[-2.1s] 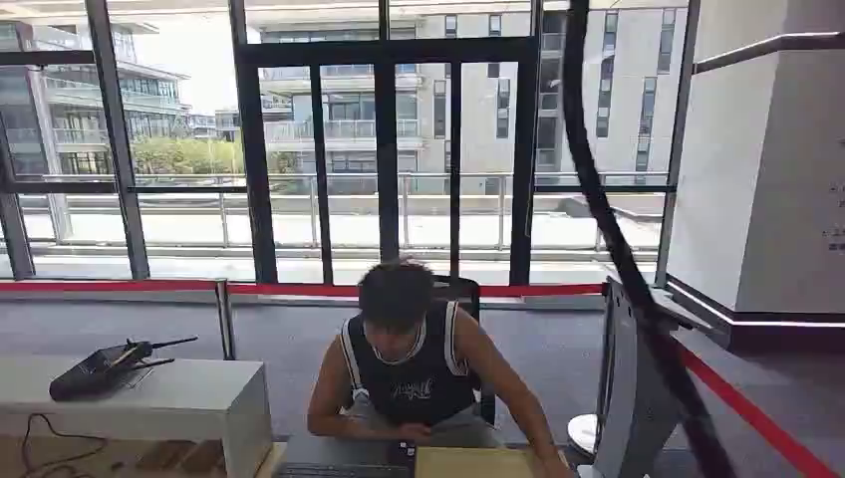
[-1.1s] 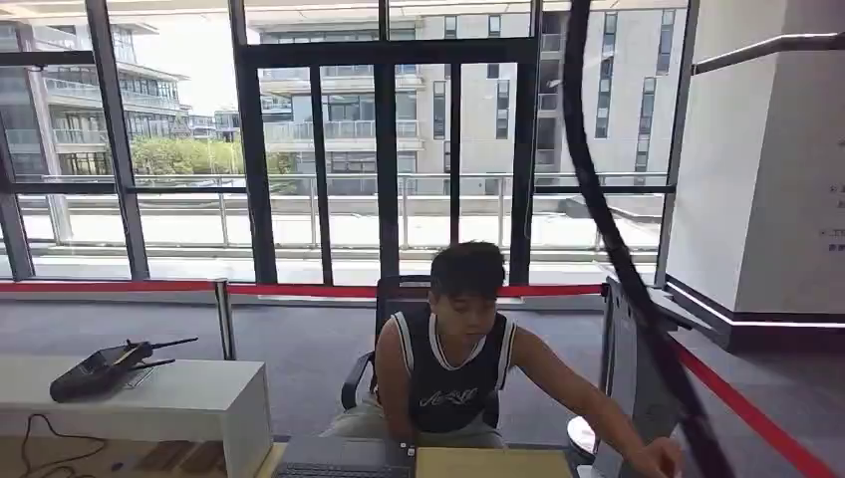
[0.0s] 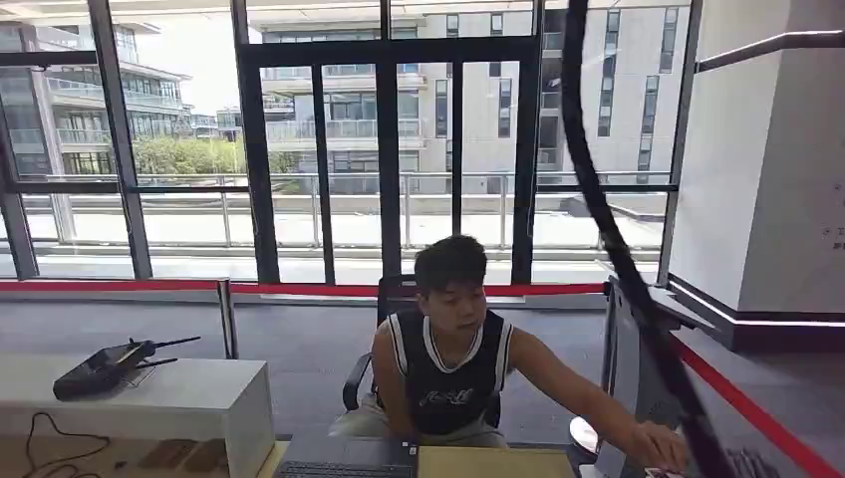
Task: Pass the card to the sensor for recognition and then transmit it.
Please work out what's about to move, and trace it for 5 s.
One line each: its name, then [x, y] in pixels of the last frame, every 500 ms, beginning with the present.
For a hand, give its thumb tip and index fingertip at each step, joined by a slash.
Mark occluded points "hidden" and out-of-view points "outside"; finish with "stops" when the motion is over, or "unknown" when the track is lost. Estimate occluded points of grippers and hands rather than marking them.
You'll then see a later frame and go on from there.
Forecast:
five-fingered robot hand: [650, 473]/[723, 452] [620, 476]/[656, 430] [610, 476]/[634, 423] [611, 476]/[635, 424] [617, 476]/[640, 438] outside outside outside outside outside outside
seated person's right hand (as seen in image): [654, 463]/[675, 469] [611, 468]/[632, 474] [594, 469]/[614, 475] [595, 468]/[614, 475] [553, 474]/[570, 476] [531, 476]/[547, 476] stops

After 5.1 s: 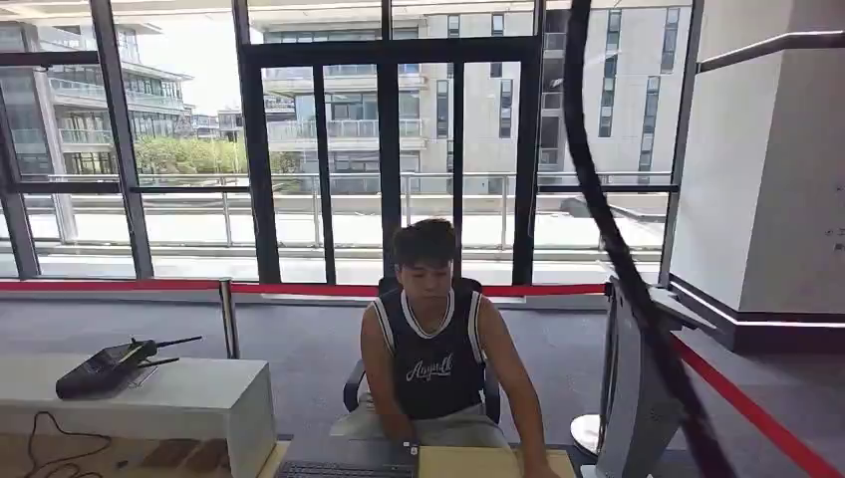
small white card: hidden hidden [541, 472] [492, 473] hidden hidden hidden hidden hidden hidden hidden
white plastic bin: hidden hidden hidden hidden hidden [723, 244] [632, 242] [502, 225] [386, 211] [267, 203] [144, 198]
five-fingered robot hand: outside outside [523, 473]/[586, 401] [473, 474]/[534, 397] [473, 476]/[515, 409] [498, 476]/[515, 425] outside outside outside outside outside
seated person's right hand (as seen in image): [531, 476]/[547, 476] [536, 461]/[548, 471] [535, 456]/[546, 467] [509, 460]/[522, 471] [498, 466]/[509, 474] [531, 463]/[543, 472] [550, 470]/[570, 474] [548, 476]/[572, 476] stops
passer-by's left hand: outside outside outside outside outside [738, 255]/[730, 261] [654, 245]/[647, 253] [519, 233]/[514, 240] [392, 229]/[389, 236] [268, 231]/[266, 239] [142, 234]/[141, 242]
passer-by's right hand: outside outside outside outside outside [747, 211]/[741, 211] [653, 209]/[647, 211] [523, 201]/[518, 205] outside outside outside

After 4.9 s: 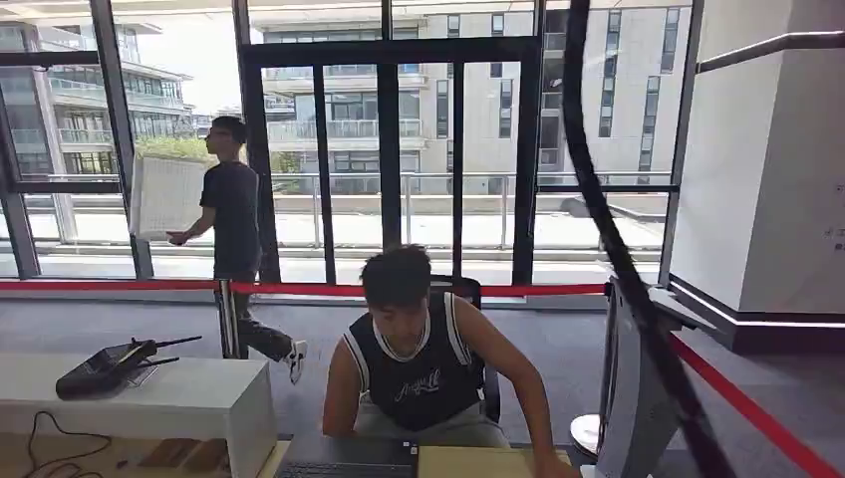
white plastic bin: [172, 197] [34, 203] hidden hidden hidden hidden hidden hidden hidden hidden hidden
seated person's right hand (as seen in image): [544, 476]/[570, 476] [544, 476]/[570, 476] [544, 476]/[570, 476] [544, 476]/[570, 476] [544, 476]/[570, 476] [544, 476]/[570, 476] [544, 476]/[570, 476] [544, 476]/[570, 476] [544, 476]/[570, 476] [533, 468]/[554, 472] [514, 455]/[527, 465]
passer-by's left hand: [169, 232]/[168, 240] [36, 239]/[33, 247] outside outside outside outside outside outside outside outside outside
passer-by's right hand: outside [154, 243]/[157, 250] [106, 252]/[114, 255] outside outside outside outside outside outside outside outside

